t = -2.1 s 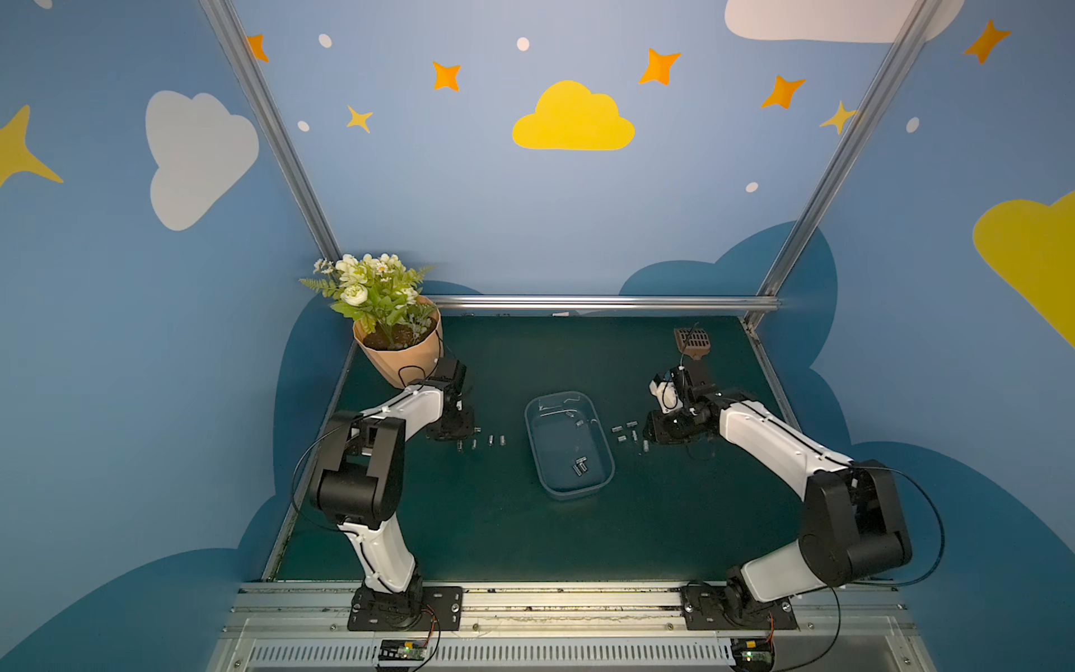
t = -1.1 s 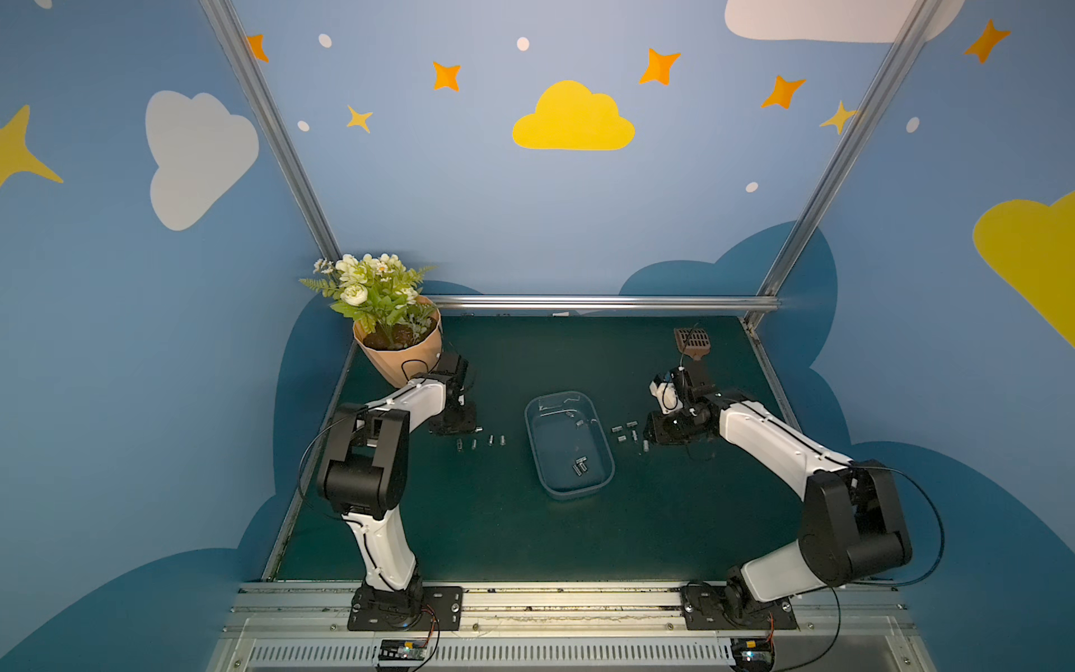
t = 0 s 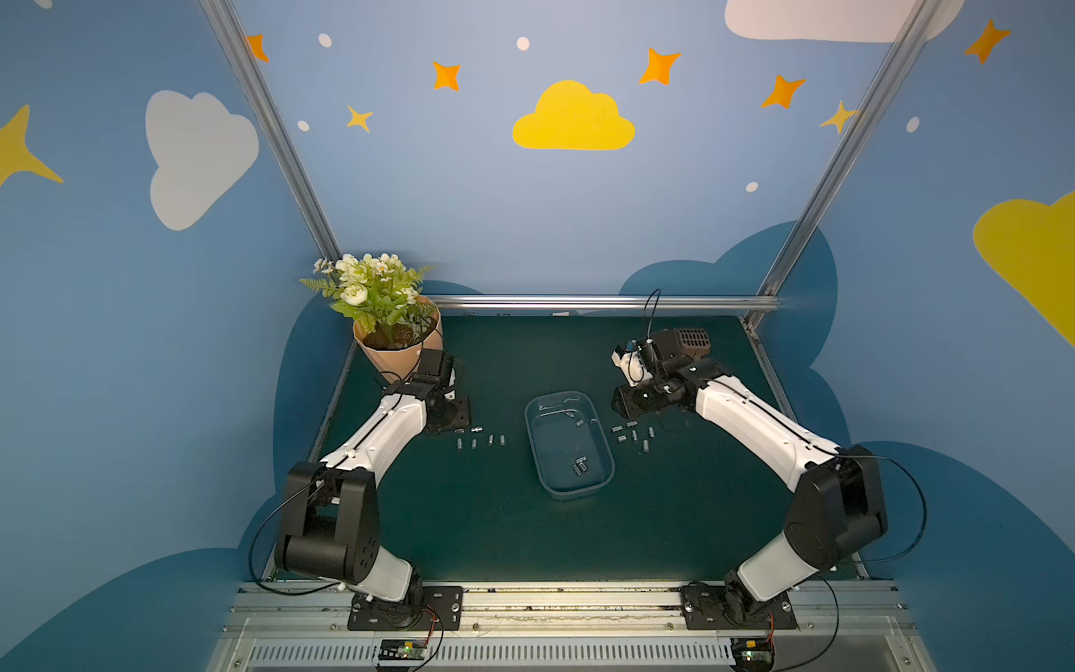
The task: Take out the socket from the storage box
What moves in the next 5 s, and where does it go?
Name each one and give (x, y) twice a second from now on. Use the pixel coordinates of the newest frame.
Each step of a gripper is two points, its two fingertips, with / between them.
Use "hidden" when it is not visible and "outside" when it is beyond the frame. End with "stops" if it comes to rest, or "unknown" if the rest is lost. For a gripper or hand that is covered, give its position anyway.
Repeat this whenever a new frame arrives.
right gripper: (618, 415)/(613, 405) (591, 415)/(584, 407) (576, 418)/(568, 411) (569, 422)/(561, 415) (570, 424)/(562, 418) (572, 427)/(564, 421) (573, 430)/(566, 425) (573, 432)/(568, 428) (575, 431)/(570, 428) (584, 422)/(579, 418) (601, 404)/(596, 400)

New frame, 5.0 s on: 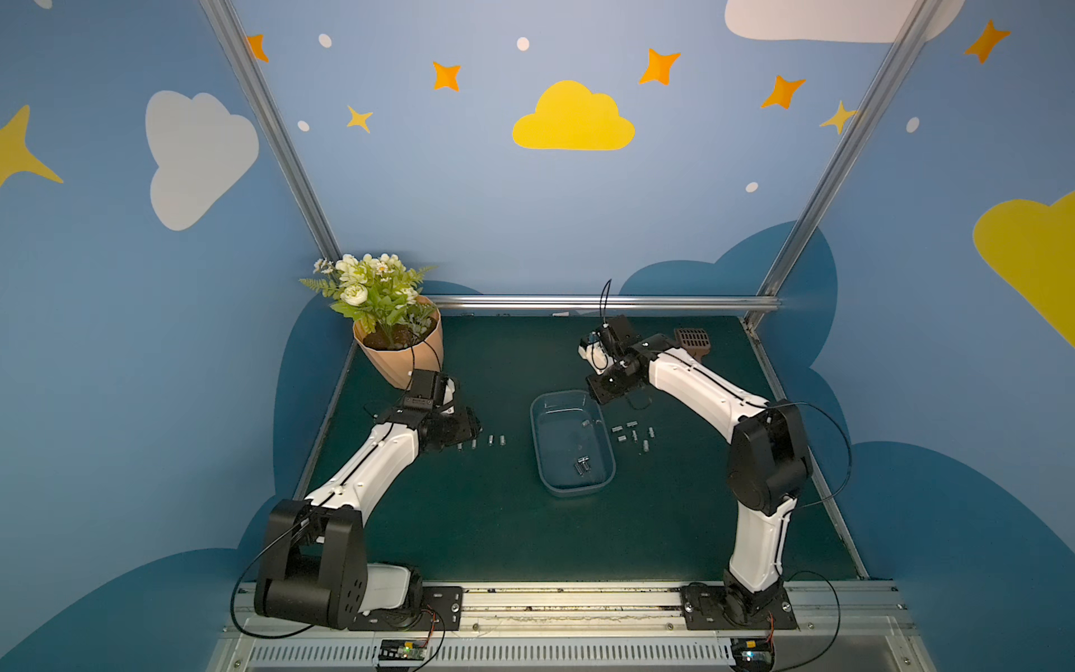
left gripper: (472, 433)/(480, 425) (472, 434)/(480, 425) (472, 435)/(480, 427) (472, 437)/(480, 428) (472, 437)/(480, 428) (491, 432)/(499, 423) (535, 423)/(544, 414) (570, 427)/(580, 420) (580, 432)/(590, 425) stops
right gripper: (600, 403)/(595, 400) (619, 410)/(614, 407) (623, 418)/(618, 414) (623, 418)/(618, 417) (625, 418)/(615, 415) (627, 412)/(618, 408) (631, 405)/(622, 400) (639, 412)/(630, 405) stops

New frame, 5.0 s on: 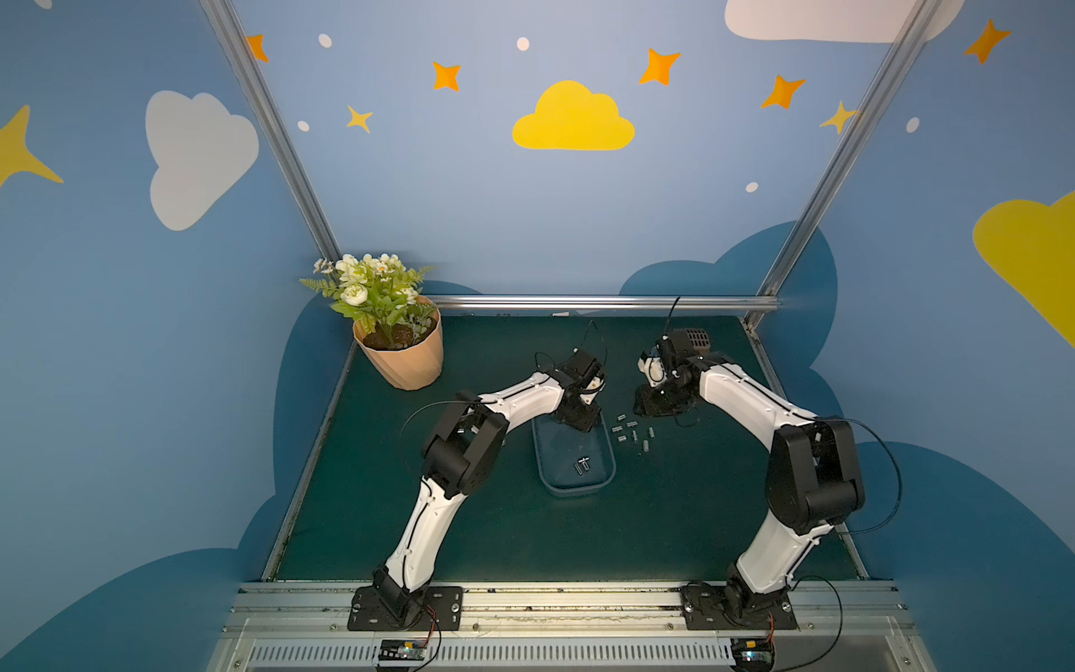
left gripper: (583, 430)/(593, 425) (590, 433)/(595, 430) (586, 427)/(591, 423) (556, 405)/(563, 403) (507, 415)/(514, 415) (499, 421)/(506, 421) (496, 425)/(503, 425) (494, 425)/(504, 425) (494, 411)/(505, 411) (492, 420)/(504, 419) (492, 426)/(502, 421)
right gripper: (643, 415)/(635, 408) (643, 415)/(635, 408) (642, 415)/(633, 408) (640, 417)/(632, 410) (639, 418)/(630, 411) (639, 419)/(630, 412) (640, 420)/(631, 413) (640, 420)/(632, 413) (642, 418)/(633, 412) (626, 426)/(617, 419) (610, 440)/(602, 431)

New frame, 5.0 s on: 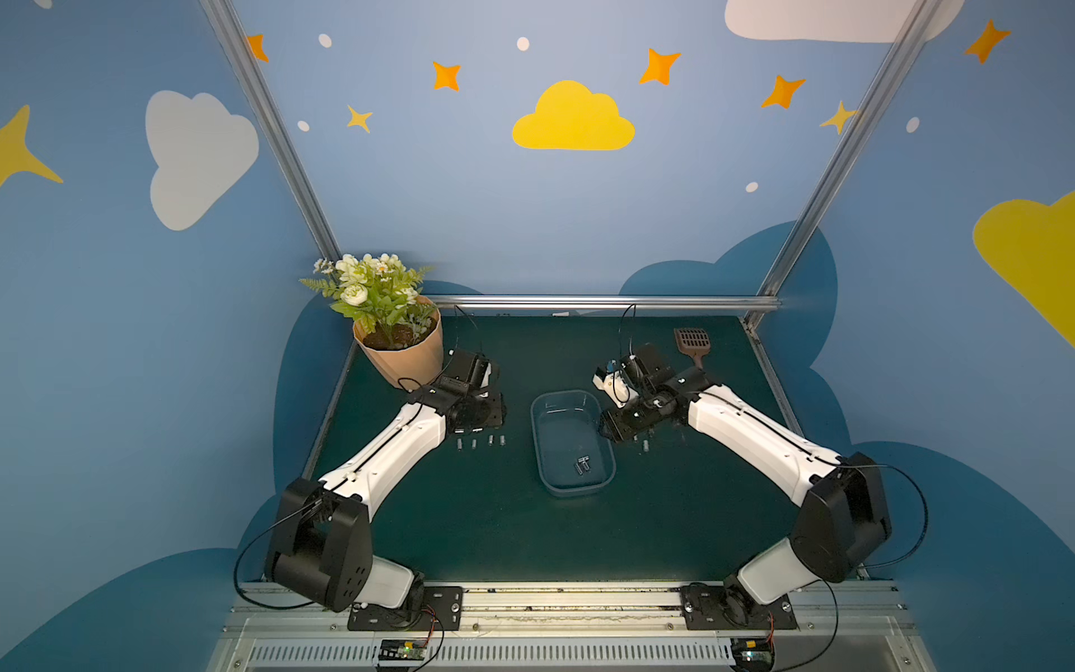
small metal socket: (583, 460) (583, 460) hidden (583, 460) (583, 460) (584, 460) (584, 460) (584, 460) (592, 426) (630, 449) (630, 457)
left gripper: (492, 427)/(502, 422) (490, 420)/(501, 415) (487, 380)/(494, 373) (489, 359)/(494, 351) (493, 357)/(498, 349) stops
right gripper: (611, 438)/(603, 430) (593, 457)/(584, 449) (586, 466)/(576, 459) (586, 466)/(575, 462) (588, 462)/(579, 460) (588, 461)/(580, 460) (588, 460)/(581, 460) (588, 459)/(581, 459) (596, 424)/(589, 424) (633, 447)/(627, 447) (633, 455)/(627, 455)

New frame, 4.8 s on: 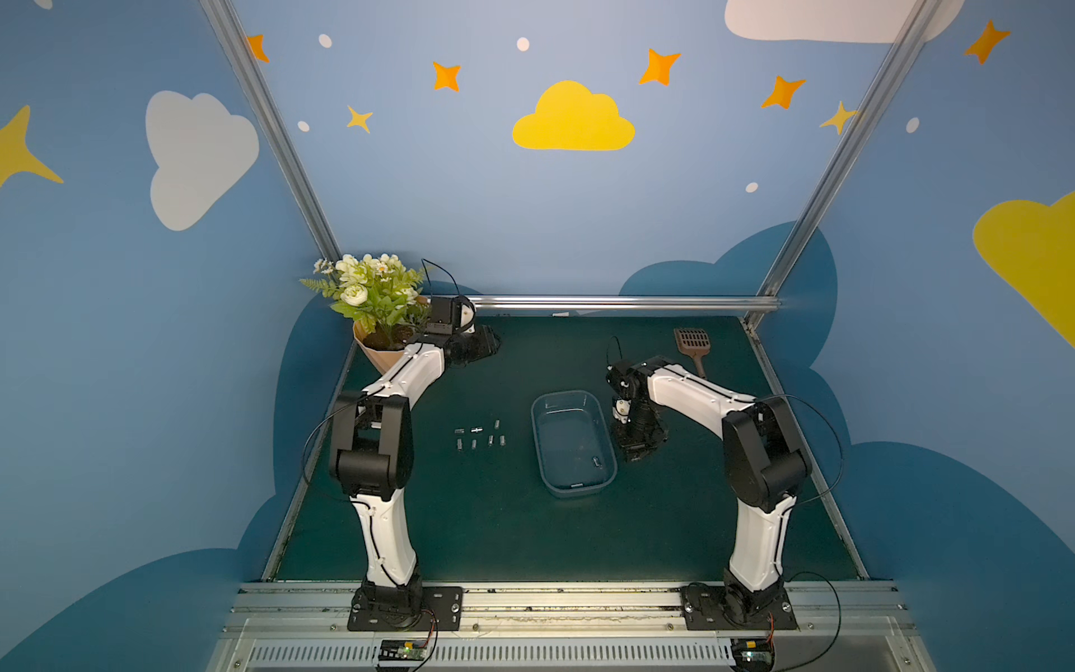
right gripper: (633, 455)/(627, 455) (634, 454)/(627, 454) (634, 453)/(627, 452) (635, 452)/(627, 450) (638, 452)/(625, 450) (637, 430)/(624, 429) (621, 422)/(607, 422) (601, 439)/(589, 441) (601, 454)/(591, 457) (601, 461)/(590, 464) (600, 463)/(592, 465)

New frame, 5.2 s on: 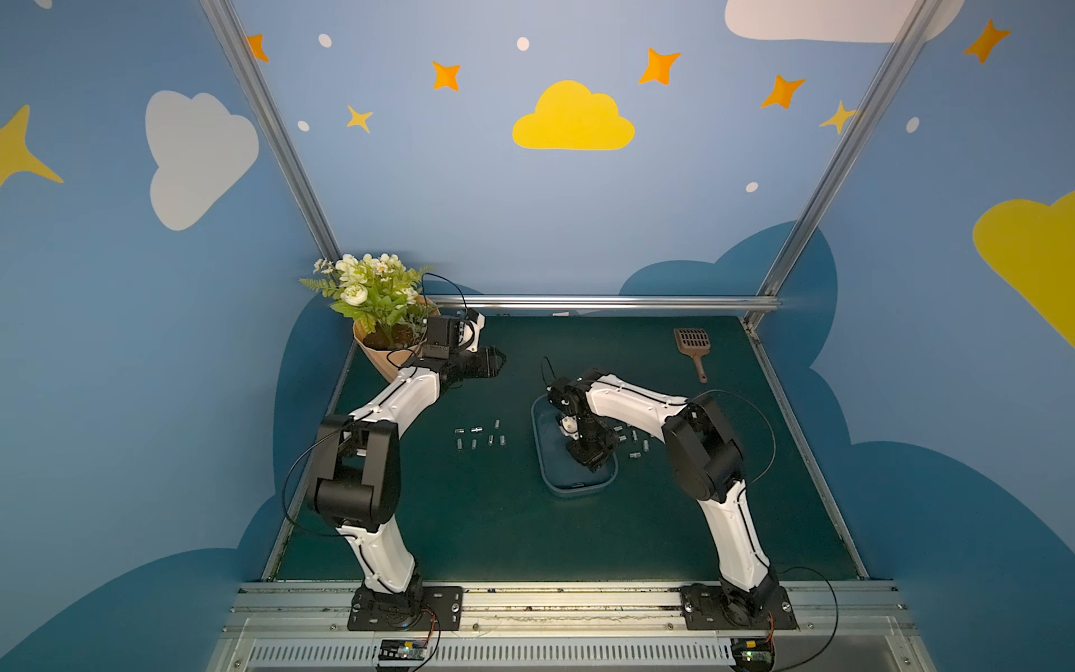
small metal socket: (598, 464) hidden hidden hidden hidden hidden hidden (645, 415) (645, 416) (649, 415) (654, 415)
left gripper: (502, 365)/(506, 356) (502, 365)/(506, 356) (503, 366)/(506, 357) (505, 369)/(509, 361) (508, 373)/(511, 365) (520, 380)/(523, 371) (531, 386)/(535, 377) (535, 383)/(539, 375) (549, 390)/(555, 382) (570, 419)/(579, 412) (578, 455)/(588, 451)
right gripper: (600, 464)/(593, 465) (605, 443)/(599, 445) (614, 427)/(607, 428) (629, 421)/(622, 422) (643, 415)/(637, 415) (648, 415)/(642, 415) (648, 417)/(642, 417) (651, 414)/(642, 414) (653, 399)/(640, 399) (662, 380)/(649, 380) (659, 378)/(645, 378)

